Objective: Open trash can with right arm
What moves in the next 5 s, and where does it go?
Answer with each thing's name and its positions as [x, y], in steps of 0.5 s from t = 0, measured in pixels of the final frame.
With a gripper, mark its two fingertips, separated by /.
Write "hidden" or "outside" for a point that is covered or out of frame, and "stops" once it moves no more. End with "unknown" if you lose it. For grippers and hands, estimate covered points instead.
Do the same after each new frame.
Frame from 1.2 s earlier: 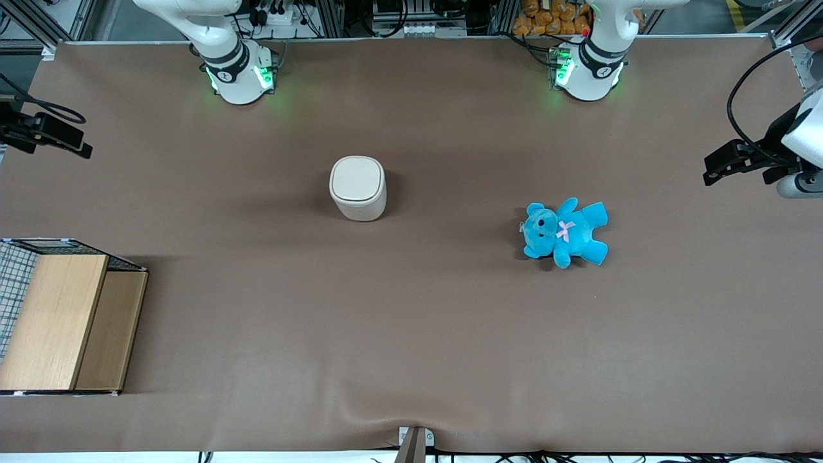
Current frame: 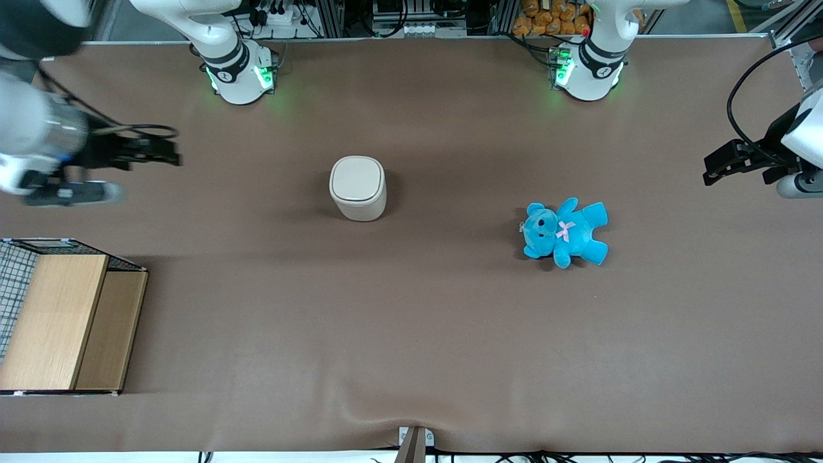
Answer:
gripper: [136, 165]/[183, 160] [222, 155]/[267, 148] [260, 158]/[302, 152] [297, 163]/[307, 162] [327, 170]/[328, 170] [336, 173]/[336, 173] [346, 172]/[346, 172] [346, 173]/[347, 173] [345, 168]/[345, 168] [318, 162]/[319, 162] [240, 198]/[266, 202]

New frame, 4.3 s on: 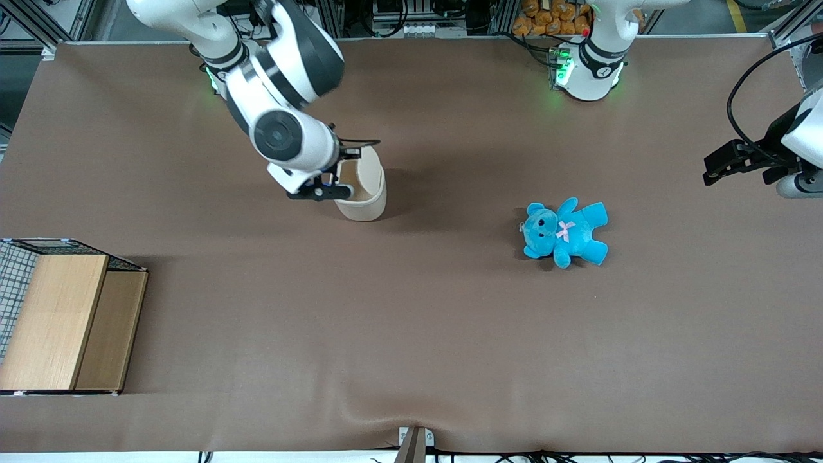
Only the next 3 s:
gripper: [340, 155]/[340, 155] [274, 187]/[286, 189] [172, 204]/[213, 208] [65, 184]/[110, 186] [40, 148]/[91, 153] [24, 135]/[78, 138] [22, 137]/[76, 140]

